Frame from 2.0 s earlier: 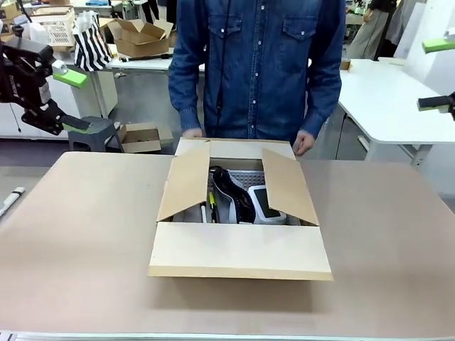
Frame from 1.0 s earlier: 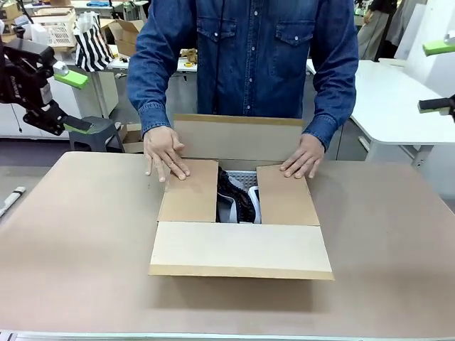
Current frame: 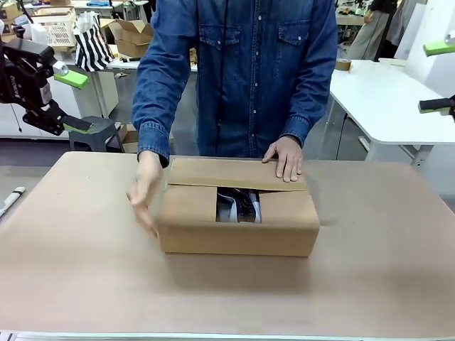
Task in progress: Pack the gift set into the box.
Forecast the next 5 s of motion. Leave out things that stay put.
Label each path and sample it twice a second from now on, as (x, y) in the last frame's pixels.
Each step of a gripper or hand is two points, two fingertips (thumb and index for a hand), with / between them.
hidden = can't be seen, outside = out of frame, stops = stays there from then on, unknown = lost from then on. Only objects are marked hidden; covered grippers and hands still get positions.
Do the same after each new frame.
hand on the left: (133, 202)/(156, 234) (180, 201)/(179, 231) (199, 199)/(183, 229) (195, 185)/(168, 209) (209, 168)/(181, 184) (213, 162)/(185, 178) stops
hand on the right: (263, 161)/(279, 176) (254, 156)/(269, 171) (243, 154)/(262, 170) (249, 174)/(276, 191) (263, 185)/(287, 207) (268, 183)/(289, 206) (267, 173)/(286, 192) (266, 162)/(282, 176) stops
robot's left gripper: (84, 86)/(90, 127) (84, 86)/(90, 127) (84, 86)/(90, 127) (84, 86)/(90, 127) (84, 86)/(90, 127) (84, 86)/(90, 127) (84, 86)/(89, 127) (84, 86)/(89, 127) (84, 86)/(89, 127) (86, 86)/(91, 126) (151, 95)/(156, 112)
robot's right gripper: (419, 107)/(424, 52) (419, 107)/(424, 52) (419, 107)/(424, 52) (419, 107)/(424, 52) (419, 107)/(424, 52) (419, 107)/(424, 52) (419, 107)/(424, 52) (419, 107)/(424, 52) (419, 107)/(424, 52) (418, 107)/(423, 53) (318, 114)/(313, 93)

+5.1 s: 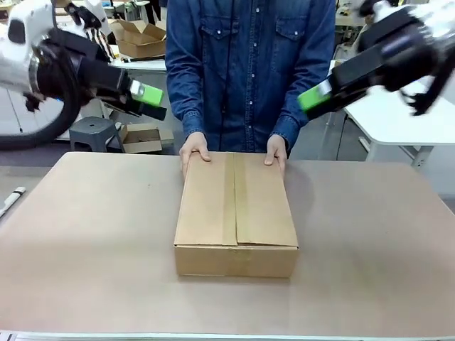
hand on the left: (210, 160)/(185, 178) (210, 160)/(185, 177) (209, 159)/(185, 177) (210, 159)/(185, 177) (209, 159)/(184, 175) (210, 159)/(184, 175) (210, 159)/(184, 175) (207, 156)/(185, 171) (215, 146)/(205, 154) outside outside
hand on the right: (268, 163)/(284, 178) (268, 163)/(284, 177) (267, 163)/(283, 177) (268, 162)/(283, 176) (267, 163)/(283, 176) (268, 163)/(283, 176) (268, 163)/(283, 175) (270, 159)/(282, 172) (279, 147)/(278, 158) (305, 121)/(297, 124) (327, 87)/(327, 88)
robot's left gripper: (163, 103)/(169, 113) (169, 131)/(179, 130) (189, 162)/(201, 138) (189, 210)/(194, 186) (198, 206)/(198, 180) (207, 220)/(210, 193) stops
robot's right gripper: (300, 120)/(297, 109) (291, 131)/(297, 137) (278, 123)/(276, 143) (258, 177)/(265, 203) (260, 191)/(268, 214) (261, 187)/(264, 208) (258, 195)/(262, 215) stops

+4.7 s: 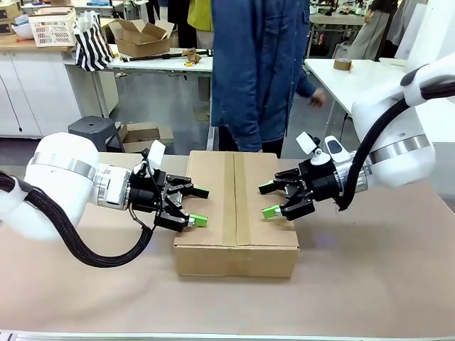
roll of brown packing tape: (343, 65) (343, 65) (344, 68) (313, 67) (279, 69) (272, 85) (259, 97) (249, 109) (245, 125) (242, 137) (241, 139)
hand on the left: outside (262, 143)/(269, 148) (294, 121)/(293, 128) (309, 72)/(308, 85) (278, 60)/(277, 70) (266, 86)/(263, 91) (247, 95)/(244, 102) (239, 147)/(236, 156) (246, 243)/(241, 252) (240, 266)/(233, 276) (267, 264)/(244, 263)
hand on the right: (318, 104)/(311, 105) (333, 76)/(338, 76) (344, 61)/(352, 61) (321, 58)/(319, 63) (283, 66)/(278, 83) (271, 70)/(273, 85) (257, 78)/(265, 92) (245, 95)/(257, 109) (243, 122)/(254, 132) (240, 141)/(252, 146) (239, 142)/(252, 148)

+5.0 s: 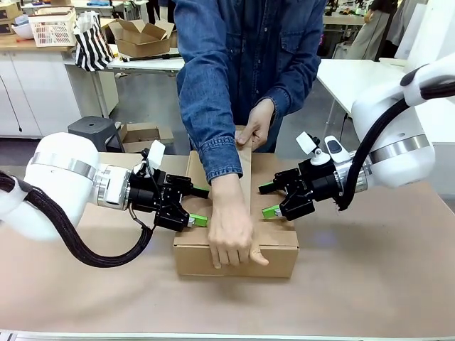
roll of brown packing tape: (241, 139) (239, 134) (239, 138) (237, 145) (238, 143) (272, 133) (279, 156) hidden hidden hidden hidden
hand on the left: (267, 264)/(244, 263) (266, 250)/(245, 269) (255, 191)/(248, 210) (242, 152)/(245, 171) (235, 146)/(241, 163) (232, 147)/(238, 159) (207, 152)/(200, 161) outside outside outside outside
hand on the right: (239, 142)/(252, 148) (237, 131)/(248, 139) (241, 132)/(249, 140) (241, 141)/(246, 147) (232, 140)/(244, 149) (267, 126)/(278, 135) (275, 151)/(281, 159) (275, 151)/(281, 159) (275, 151)/(281, 160) (284, 156)/(294, 160) (282, 156)/(289, 162)
robot's left gripper: (208, 222)/(210, 195) (208, 222)/(210, 195) (208, 222)/(210, 195) (208, 222)/(210, 195) (208, 222)/(210, 195) (208, 222)/(210, 195) (208, 222)/(210, 195) (208, 222)/(210, 195) (208, 222)/(210, 195) (208, 222)/(210, 195) (204, 203)/(206, 187)
robot's right gripper: (258, 194)/(262, 214) (258, 194)/(262, 214) (258, 193)/(262, 214) (258, 193)/(262, 214) (258, 194)/(262, 214) (258, 194)/(262, 214) (258, 194)/(262, 214) (258, 194)/(262, 214) (258, 194)/(262, 214) (258, 194)/(262, 214) (260, 196)/(266, 201)

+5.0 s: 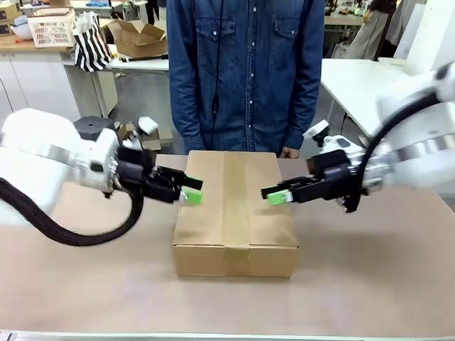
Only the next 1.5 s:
robot's left gripper: (204, 203)/(206, 187) (199, 195)/(201, 183) (199, 195)/(201, 183) (193, 191)/(195, 186)
robot's right gripper: (260, 196)/(266, 201) (323, 178)/(326, 158) (314, 181)/(316, 161) (314, 181)/(317, 160)

